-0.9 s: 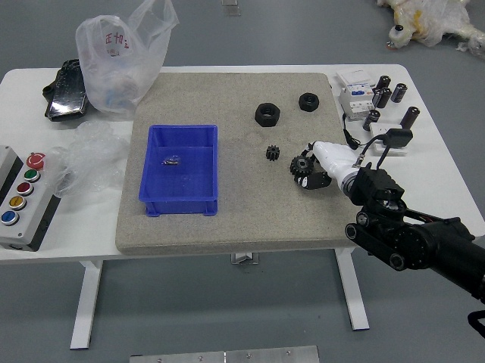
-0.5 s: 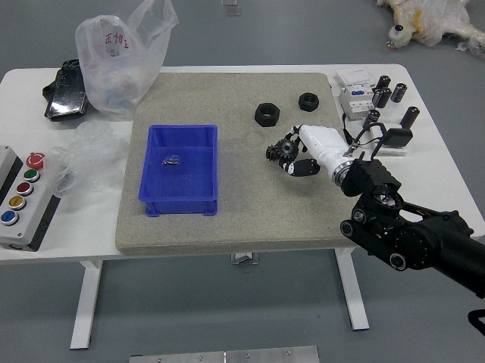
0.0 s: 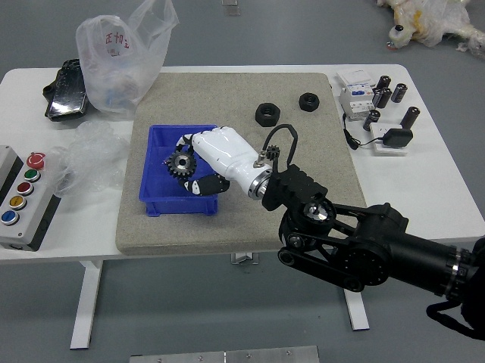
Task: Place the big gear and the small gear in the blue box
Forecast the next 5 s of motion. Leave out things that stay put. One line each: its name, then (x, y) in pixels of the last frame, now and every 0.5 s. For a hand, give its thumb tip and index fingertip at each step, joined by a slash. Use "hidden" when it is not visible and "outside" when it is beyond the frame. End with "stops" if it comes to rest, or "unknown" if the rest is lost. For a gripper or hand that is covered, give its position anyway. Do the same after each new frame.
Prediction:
big black gear: (182, 164) (174, 172) (169, 180) stops
white and black robot hand: (181, 181)/(178, 150) (174, 188)/(169, 158) (177, 188)/(171, 141) (214, 138)/(218, 92) (249, 156)/(253, 126) (266, 159)/(266, 143) (271, 160)/(269, 150) (273, 149)/(269, 139) (268, 157)/(267, 141) (265, 171)/(273, 146) (277, 165)/(274, 150)

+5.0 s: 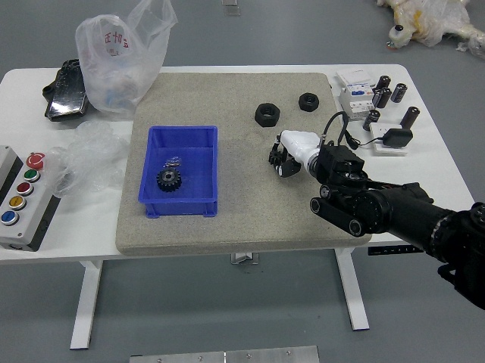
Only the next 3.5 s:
small black gear: (276, 157) (256, 148) (169, 162) hidden (194, 192) stops
white and black robot hand: (277, 165)/(274, 150) (257, 157)/(253, 141) (177, 177)/(161, 154) (172, 185)/(158, 154) (186, 162)/(181, 126) (254, 125)/(260, 84) (333, 101)/(339, 76) (373, 87)/(369, 71)

